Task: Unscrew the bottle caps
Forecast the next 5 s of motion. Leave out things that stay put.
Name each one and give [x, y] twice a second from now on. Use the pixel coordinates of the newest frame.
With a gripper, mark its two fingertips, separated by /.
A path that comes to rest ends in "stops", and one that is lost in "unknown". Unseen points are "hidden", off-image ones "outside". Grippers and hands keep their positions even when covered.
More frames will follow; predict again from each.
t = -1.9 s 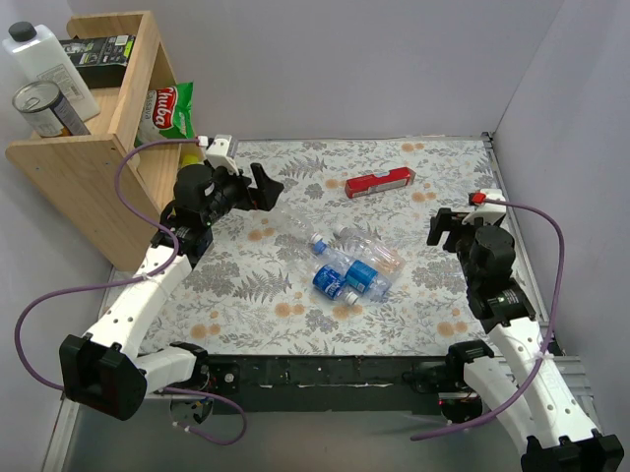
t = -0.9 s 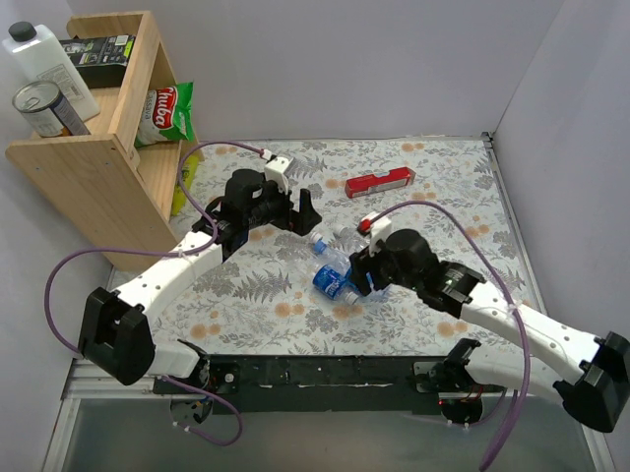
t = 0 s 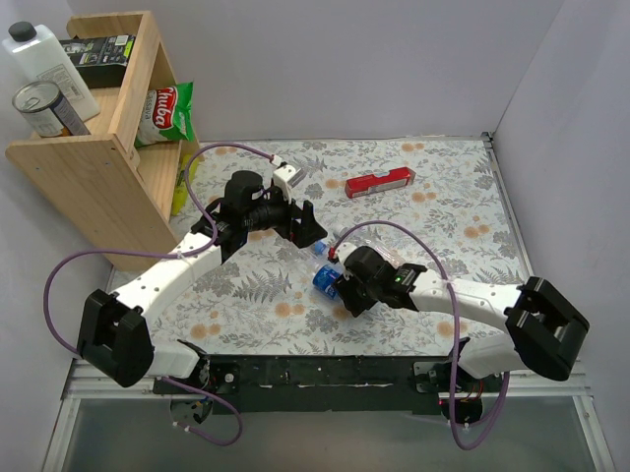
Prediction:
clear bottle with dark blue label: [322, 276] [322, 275] [321, 284] [320, 293] [320, 300] [324, 301] [327, 295] [325, 271] [323, 260] stops
robot's left gripper: [305, 215]/[327, 232] [302, 213]/[325, 231] [302, 215]/[322, 238] [334, 277]/[335, 301] [337, 293]/[334, 314] [343, 298]/[340, 313] [344, 296]/[346, 311] [332, 251]/[345, 265] [327, 243]/[342, 256] stops
robot's right gripper: [346, 306]/[360, 294] [346, 301]/[353, 294] [358, 302]/[364, 294] [360, 318]/[363, 311] [359, 318]/[362, 312] [364, 310]/[367, 304] [362, 266]/[372, 256] [355, 230]/[369, 228] [347, 217]/[358, 218] [343, 216]/[350, 218] [341, 217]/[346, 218]

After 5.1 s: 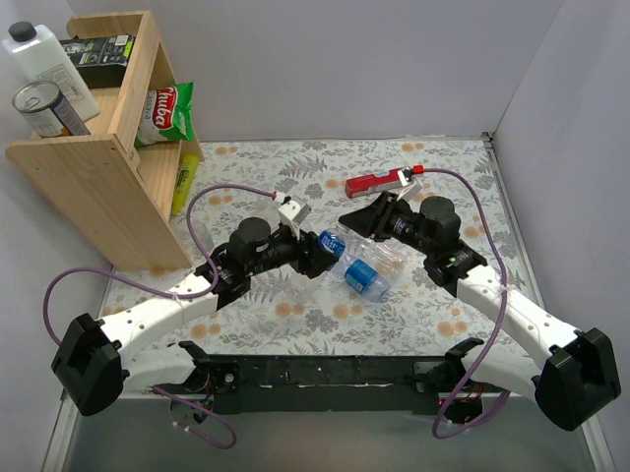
white and blue bottle cap: hidden hidden [338, 224] hidden hidden hidden [330, 211] [337, 218] [335, 222] [327, 209] hidden
robot's left gripper: [324, 244]/[339, 256] [325, 243]/[332, 256] [329, 250]/[328, 265] [318, 234]/[331, 248] [310, 234]/[327, 246] [311, 235]/[327, 247] [313, 235]/[329, 248] [326, 243]/[334, 260] [327, 245]/[334, 262] [314, 233]/[330, 246] [314, 235]/[329, 248]
robot's right gripper: [340, 218]/[345, 219] [334, 218]/[337, 214] [331, 229]/[333, 220] [328, 213]/[342, 204] [327, 212]/[342, 210] [321, 213]/[331, 212] [325, 213]/[330, 211] [333, 224]/[334, 218] [332, 230]/[335, 214] [319, 219]/[332, 209] [313, 212]/[326, 206]

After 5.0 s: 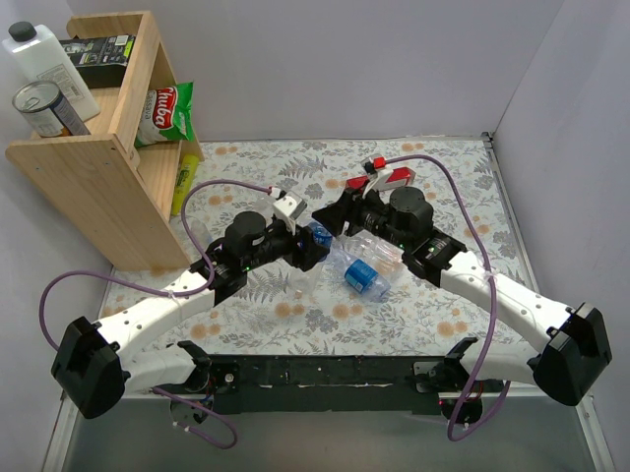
clear bottle with dark blue label: [311, 252] [312, 253] [318, 260] [316, 266] [311, 257] [308, 251] [308, 251] [312, 253] [313, 253] [315, 263] [316, 264]
robot's left gripper: [314, 235]/[329, 248] [314, 236]/[330, 249] [325, 243]/[332, 258] [328, 252]/[328, 268] [321, 238]/[329, 252] [309, 231]/[322, 242] [310, 231]/[324, 243] [316, 236]/[329, 249] [318, 236]/[331, 249] [328, 245]/[330, 261] [327, 250]/[328, 266]
robot's right gripper: [313, 212]/[326, 206] [318, 210]/[325, 207] [329, 219]/[331, 213] [331, 230]/[332, 222] [338, 212]/[351, 199] [322, 214]/[338, 210] [317, 214]/[332, 212] [318, 212]/[331, 211] [321, 210]/[328, 209] [327, 221]/[330, 214] [330, 230]/[335, 214]

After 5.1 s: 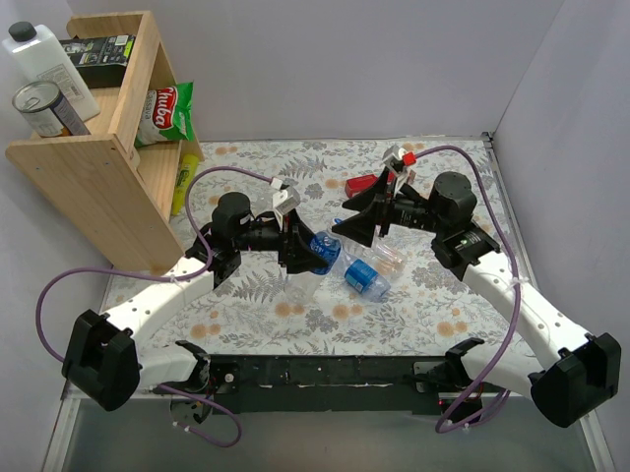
clear bottle with dark blue label: [316, 263] [307, 250] [306, 248] [306, 248] [305, 248] [307, 249] [311, 253] [317, 258] [315, 257] [312, 250] [315, 255]
white and blue bottle cap: [338, 222] [326, 207] [324, 205] hidden hidden hidden hidden [326, 214] [327, 214] [324, 207] hidden
robot's left gripper: [325, 246]/[329, 262] [306, 229]/[322, 240] [307, 230]/[322, 242] [306, 232]/[322, 243] [305, 232]/[321, 243] [307, 235]/[324, 247] [311, 235]/[325, 247] [326, 247]/[327, 264] [319, 237]/[327, 252] stops
robot's right gripper: [332, 226]/[341, 205] [323, 216]/[338, 209] [319, 212]/[332, 210] [316, 211]/[328, 209] [315, 210]/[326, 208] [317, 211]/[325, 210] [316, 210]/[323, 208] [321, 226]/[323, 216] [326, 227]/[334, 209] [318, 215]/[331, 209] [319, 212]/[326, 210]

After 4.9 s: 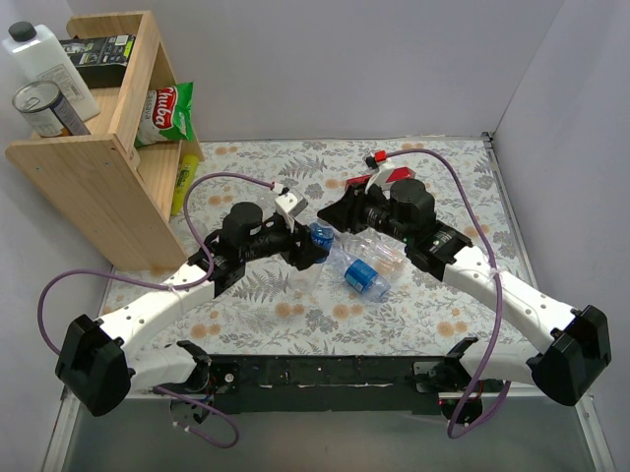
clear bottle with dark blue label: [314, 253] [318, 262] [310, 256] [299, 245] [284, 232] [248, 208] [234, 203] [236, 204] [237, 203] [242, 204] [266, 215]
white and blue bottle cap: hidden [334, 221] [300, 279] [256, 352] [245, 403] [246, 405] [246, 405] hidden hidden hidden hidden
robot's left gripper: [315, 236]/[329, 250] [324, 244]/[331, 260] [324, 240]/[330, 256] [305, 226]/[321, 237] [275, 215]/[293, 220] [238, 194]/[257, 195] [223, 190]/[243, 190] [226, 190]/[245, 191] [226, 189]/[245, 190] [229, 190]/[247, 191] [258, 199]/[275, 203]
robot's right gripper: [319, 212]/[326, 210] [325, 220]/[329, 214] [335, 222]/[345, 201] [348, 215]/[365, 206] [307, 282]/[320, 266] [261, 352]/[267, 333] [242, 388]/[244, 372] [239, 407]/[241, 392] [243, 402]/[245, 390] [274, 378]/[276, 370] [363, 214]/[371, 212]

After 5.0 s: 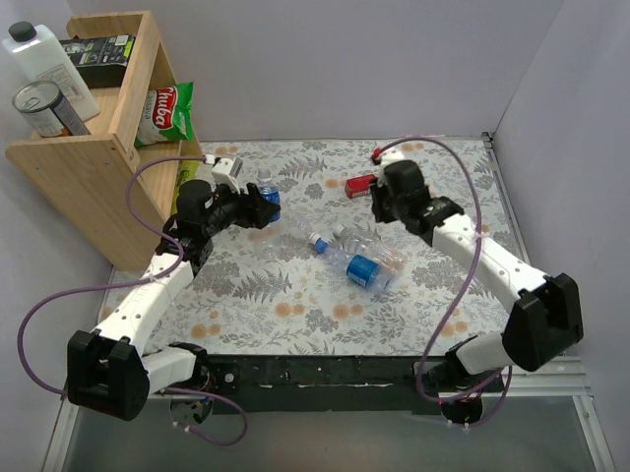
clear bottle with dark blue label: [268, 215] [279, 223] [289, 231] [296, 235] [302, 240] [305, 244] [346, 216] [421, 165] [428, 169] stops
white and blue bottle cap: hidden hidden [419, 202] hidden hidden hidden [453, 191] [459, 191] [461, 193] [465, 194] [468, 194]
robot's left gripper: [260, 200]/[278, 204] [277, 209]/[293, 215] [286, 214]/[302, 222] [300, 219]/[312, 231] [304, 224]/[316, 236] [307, 228]/[318, 241] [297, 218]/[319, 237] [290, 209]/[315, 227] stops
robot's right gripper: [373, 209]/[380, 207] [409, 191]/[415, 191] [405, 199]/[424, 198] [376, 171]/[396, 169] [323, 191]/[338, 182] [300, 212]/[311, 204] [345, 187]/[352, 185] [441, 126]/[451, 126] [430, 138]/[439, 136] [431, 141]/[439, 139] [421, 147]/[448, 142]

